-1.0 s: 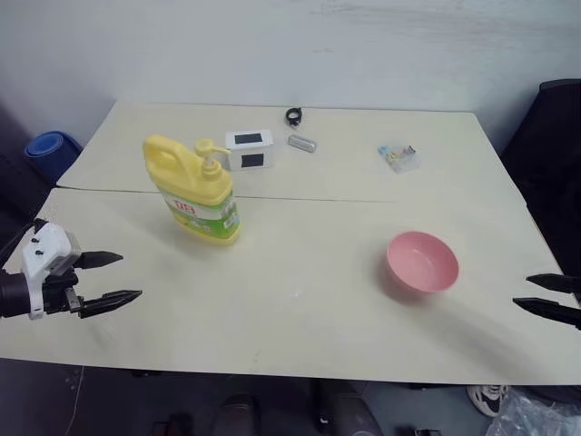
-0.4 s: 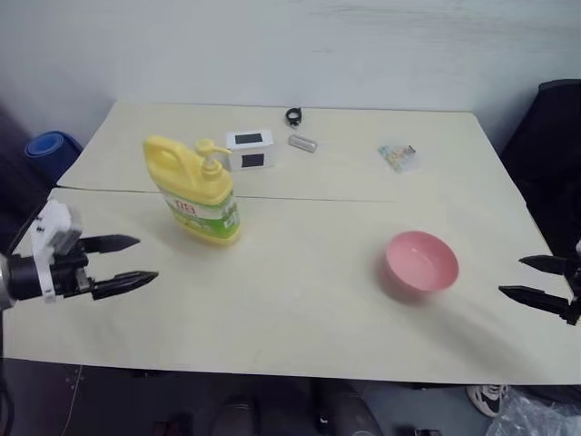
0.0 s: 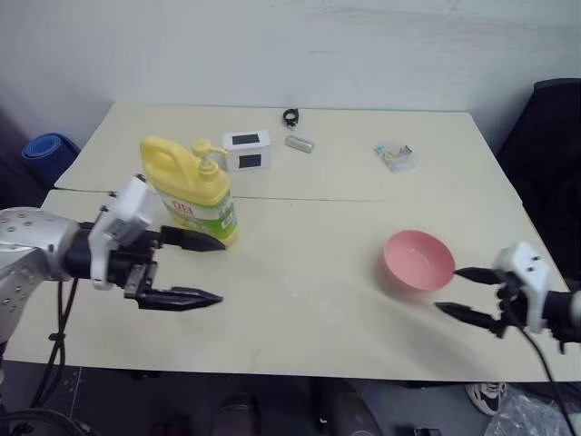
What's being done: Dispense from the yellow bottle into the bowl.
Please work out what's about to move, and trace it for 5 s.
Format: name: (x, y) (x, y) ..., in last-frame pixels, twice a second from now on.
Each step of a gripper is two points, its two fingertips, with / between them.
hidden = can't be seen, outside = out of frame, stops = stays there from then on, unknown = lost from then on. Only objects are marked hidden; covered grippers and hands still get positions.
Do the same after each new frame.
pink bowl: (418, 262) (418, 262) (405, 251) (354, 209) (291, 179) (243, 163) (230, 163) (230, 164) (234, 168) stops
yellow pump bottle: (193, 191) (193, 191) (192, 191) (189, 191) (186, 191) (182, 190) (177, 191) (178, 193) stops
left gripper: (226, 247)/(223, 299) (264, 254)/(256, 306) (257, 231)/(253, 281) (209, 158)/(216, 200) (164, 102)/(176, 125) (177, 117)/(178, 121) (182, 123)/(183, 127) (184, 131)/(185, 134) (188, 139)/(189, 143) (185, 127)/(186, 130) (183, 116)/(184, 120)
right gripper: (453, 272)/(434, 303) (406, 272)/(387, 299) (389, 265)/(378, 280) (349, 229)/(339, 241) (294, 200)/(288, 212) (256, 185)/(253, 198) (247, 184)/(246, 198) (248, 186)/(249, 199) (251, 190)/(252, 203) stops

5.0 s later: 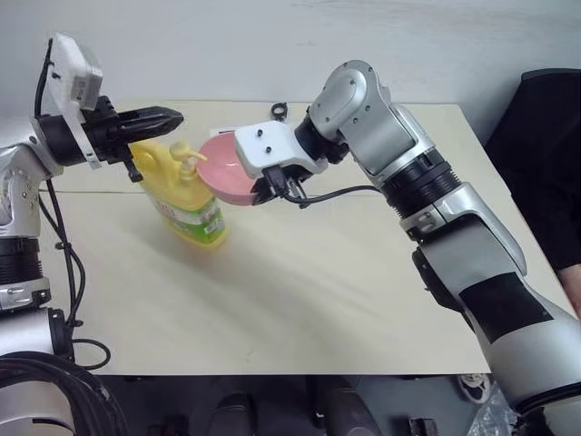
pink bowl: (232, 168) (234, 168) (234, 168) (233, 168) (233, 168) (233, 170) (234, 171) (235, 173) (245, 175) (301, 195) (333, 234)
left gripper: (182, 115)/(183, 119) (185, 130)/(186, 134) (192, 127)/(193, 131) (194, 131)/(195, 135) (194, 135)/(195, 138) (198, 137)/(199, 140) (199, 139)/(200, 143) (200, 143)/(201, 147) (177, 127)/(182, 138) (99, 108)/(120, 149) (108, 247)/(123, 296)
right gripper: (251, 190)/(252, 203) (253, 190)/(254, 203) (254, 190)/(255, 203) (253, 190)/(254, 203) (252, 190)/(253, 203) (251, 191)/(253, 205) (251, 192)/(253, 205) (251, 193)/(253, 206) (262, 196)/(263, 209) (312, 217)/(309, 227) (332, 259)/(330, 265)

